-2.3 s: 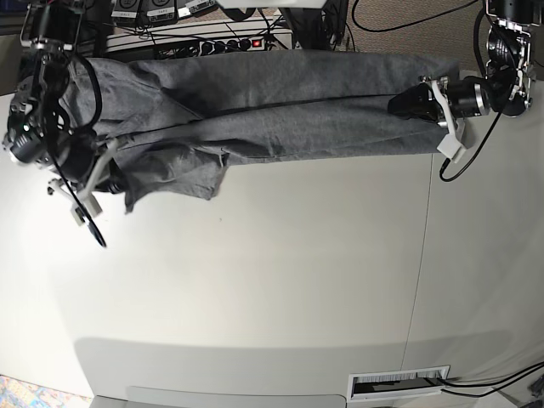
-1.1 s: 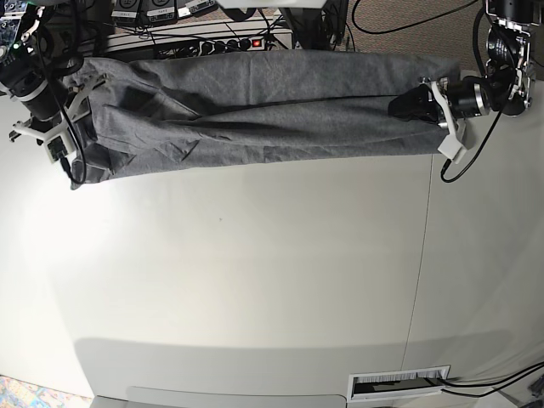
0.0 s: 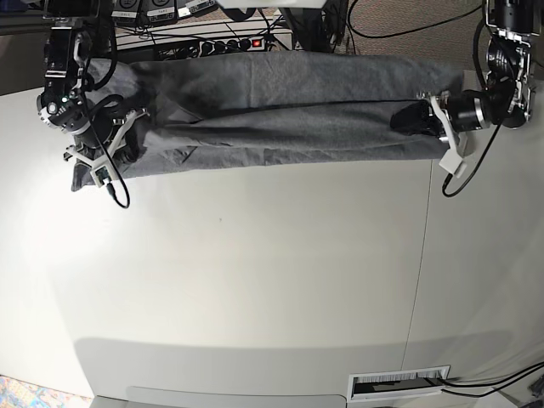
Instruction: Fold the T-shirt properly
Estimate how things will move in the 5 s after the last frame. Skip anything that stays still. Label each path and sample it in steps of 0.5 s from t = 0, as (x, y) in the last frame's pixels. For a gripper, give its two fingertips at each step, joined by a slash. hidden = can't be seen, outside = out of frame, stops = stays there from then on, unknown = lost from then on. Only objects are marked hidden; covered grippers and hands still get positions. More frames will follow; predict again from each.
grey T-shirt: (252, 113) (252, 114) (252, 115) (251, 120) (249, 133) stops
robot's left gripper: (393, 130)/(392, 129) (395, 138)/(395, 138) (395, 137)/(395, 137) (395, 137)/(395, 137) (395, 140)/(395, 139) (397, 145)/(390, 139) (461, 138)/(453, 136) (465, 121)/(454, 120) (475, 117)/(465, 116) (466, 108)/(454, 103) (444, 108)/(428, 103)
robot's right gripper: (131, 149)/(131, 150) (128, 172)/(127, 172) (149, 153)/(149, 153) (143, 130)/(143, 130) (135, 158)/(135, 158) stops

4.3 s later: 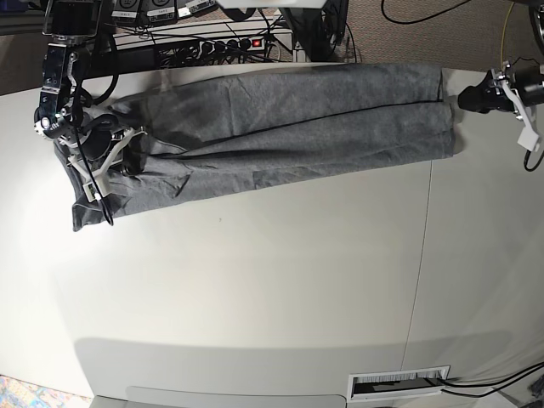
grey T-shirt: (248, 136) (248, 136) (248, 136) (248, 136) (247, 137) (243, 140) (232, 140) (223, 140) (222, 138) (225, 137) (229, 138)
robot's left gripper: (470, 110)/(461, 108) (456, 113)/(442, 107) (450, 120)/(432, 115) (440, 125)/(422, 122) (419, 114)/(416, 113) (400, 141)/(398, 139) (357, 138)/(355, 136) (293, 128)/(291, 125) (297, 142)/(286, 129) (311, 128)/(310, 128) (351, 146)/(350, 145)
robot's right gripper: (134, 159)/(134, 160) (134, 159)/(134, 159) (134, 159)/(134, 159) (134, 159)/(134, 160) (134, 160)/(134, 160) (161, 156)/(161, 156) (176, 154)/(176, 155) (176, 154)/(176, 155) (176, 154)/(176, 155) (172, 152)/(171, 152) (129, 165)/(128, 165)

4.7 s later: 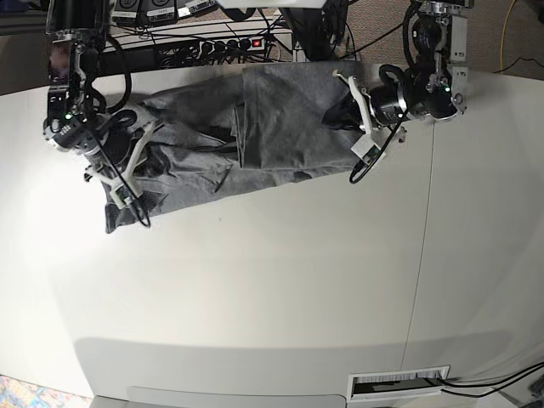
grey T-shirt: (227, 136) (230, 140) (233, 143) (235, 146) (235, 146) (234, 147) (228, 149) stops
robot's left gripper: (325, 127)/(324, 126) (355, 150)/(355, 150) (346, 147)/(345, 147) (324, 137)/(323, 136) (324, 137)/(323, 136) (323, 138)/(323, 137) (320, 139)/(319, 138) stops
robot's right gripper: (159, 158)/(159, 158) (116, 160)/(103, 166) (123, 153)/(108, 157) (128, 157)/(113, 159) (123, 164)/(103, 167) (138, 163)/(118, 166) (139, 163)/(120, 167) (122, 170)/(102, 176) (112, 169)/(91, 174) (114, 172)/(94, 174) (116, 171)/(97, 174)

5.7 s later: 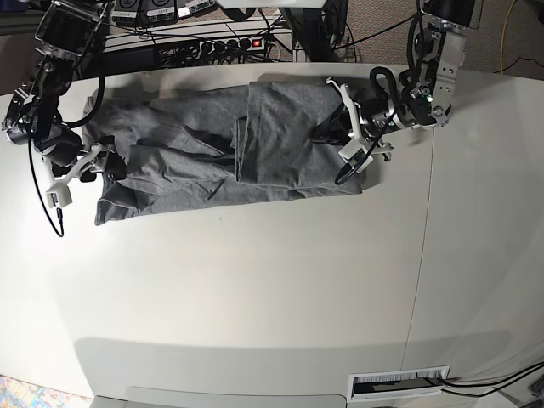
grey T-shirt: (226, 149) (226, 149) (226, 149) (226, 149) (226, 149) (228, 149) (238, 152) (249, 154) (256, 158) (256, 164) (252, 168)
robot's left gripper: (318, 138)/(317, 137) (317, 138)/(317, 137) (317, 138)/(317, 137) (317, 138)/(317, 137) (317, 138)/(317, 137) (317, 138)/(317, 137) (317, 138)/(317, 137) (315, 137)/(314, 136) (307, 131)/(306, 131) (284, 151)/(284, 151) (258, 162)/(257, 161)
robot's right gripper: (124, 166)/(97, 170) (131, 166)/(104, 169) (127, 167)/(100, 170) (143, 174)/(123, 171) (129, 169)/(112, 167) (133, 165)/(116, 165) (143, 161)/(140, 161) (149, 193)/(146, 194) (205, 189)/(203, 192) (214, 191)/(212, 194) (227, 194)/(225, 197)

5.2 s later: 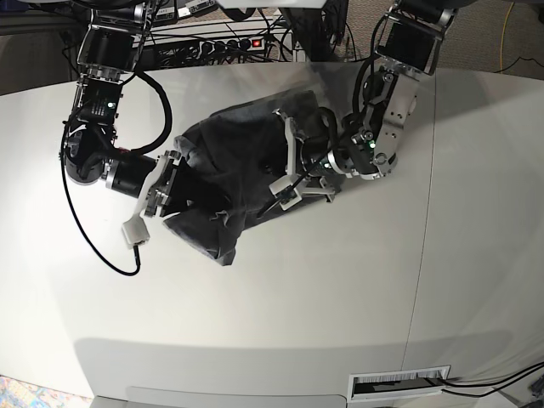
grey T-shirt: (251, 170) (253, 170) (261, 175) (272, 176) (277, 175) (280, 176) (288, 177) (294, 179) stops
robot's left gripper: (261, 169)/(261, 168) (301, 140)/(301, 139) (313, 130)/(312, 129) (316, 139)/(315, 138) (315, 139)/(315, 138) (315, 139)/(314, 138) (315, 139)/(314, 138) (323, 146)/(322, 145) stops
robot's right gripper: (227, 195)/(226, 197) (227, 198)/(225, 200) (239, 202)/(237, 204) (261, 198)/(259, 201) (285, 173)/(282, 176) (308, 182)/(305, 185) (322, 175)/(313, 186) (289, 212)/(279, 222) (204, 218)/(204, 218) (256, 180)/(256, 181) (279, 149)/(279, 149)

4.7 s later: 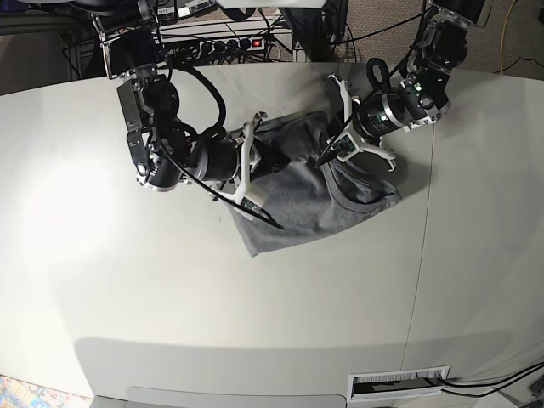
grey T-shirt: (298, 182) (299, 181) (301, 179) (303, 178) (303, 178) (303, 176) (305, 180) (324, 183) (334, 188) (341, 193) (346, 197)
robot's left gripper: (322, 147)/(321, 146) (322, 156)/(321, 155) (346, 179)/(345, 178) (318, 147)/(318, 146) (290, 138)/(289, 137) (296, 121)/(295, 120) (336, 131)/(335, 130) (378, 180)/(378, 180) (401, 221)/(401, 220) (371, 236)/(371, 236) (336, 193)/(336, 193)
robot's right gripper: (278, 155)/(278, 155) (280, 149)/(279, 150) (293, 135)/(292, 136) (280, 169)/(280, 170) (287, 238)/(287, 238) (281, 245)/(281, 246) (257, 216)/(256, 217) (260, 180)/(260, 180) (262, 176)/(262, 177) (229, 200)/(228, 201) (218, 211)/(218, 211)

